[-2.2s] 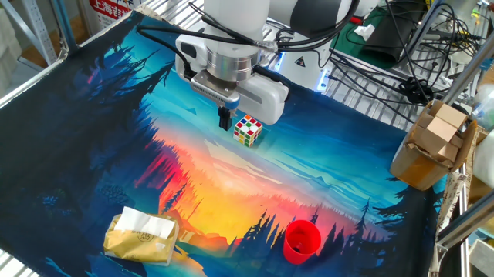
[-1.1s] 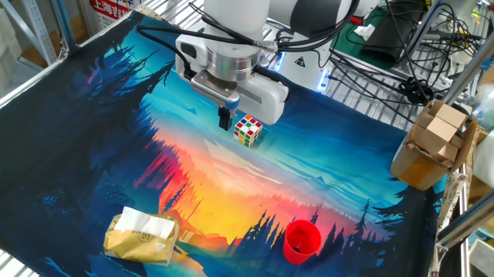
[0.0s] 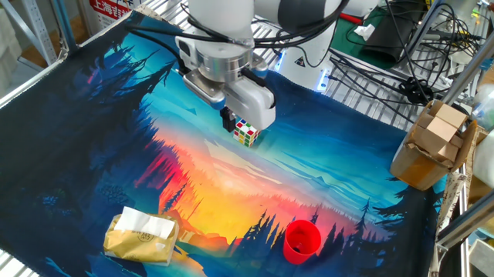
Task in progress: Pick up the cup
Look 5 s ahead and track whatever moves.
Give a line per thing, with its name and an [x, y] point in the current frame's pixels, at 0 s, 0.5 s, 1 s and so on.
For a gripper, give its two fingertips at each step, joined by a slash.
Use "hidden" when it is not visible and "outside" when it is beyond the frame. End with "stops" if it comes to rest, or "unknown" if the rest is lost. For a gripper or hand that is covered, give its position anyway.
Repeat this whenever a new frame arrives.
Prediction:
gripper: [230, 128]/[230, 128] [236, 132]/[236, 132] [253, 146]/[253, 146] [260, 158]/[260, 158] [263, 166]/[263, 166] stops

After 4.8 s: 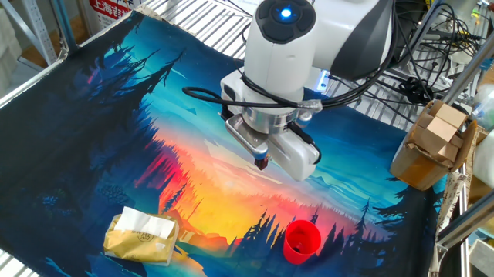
gripper: [262, 166]/[262, 166] [263, 165]/[263, 165] [269, 172]/[269, 172] [285, 195]/[285, 195] [294, 213]/[294, 213] [295, 218]/[295, 218] stops

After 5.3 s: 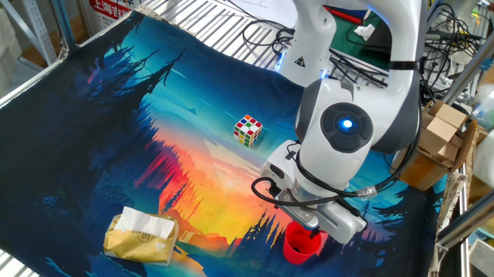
red plastic cup: [302, 242] [302, 242] [302, 242] [303, 242] [305, 242] [306, 242] [306, 241] [307, 238] [306, 231] [293, 215] [273, 201]
gripper: [281, 208]/[310, 233] [280, 210]/[311, 235] [280, 212]/[310, 237] [281, 214]/[311, 238] [281, 214]/[311, 238] [281, 214]/[311, 238] [295, 225]/[296, 227] [298, 223]/[298, 223] [295, 210]/[295, 210] [281, 195]/[281, 195] [255, 184]/[255, 184]

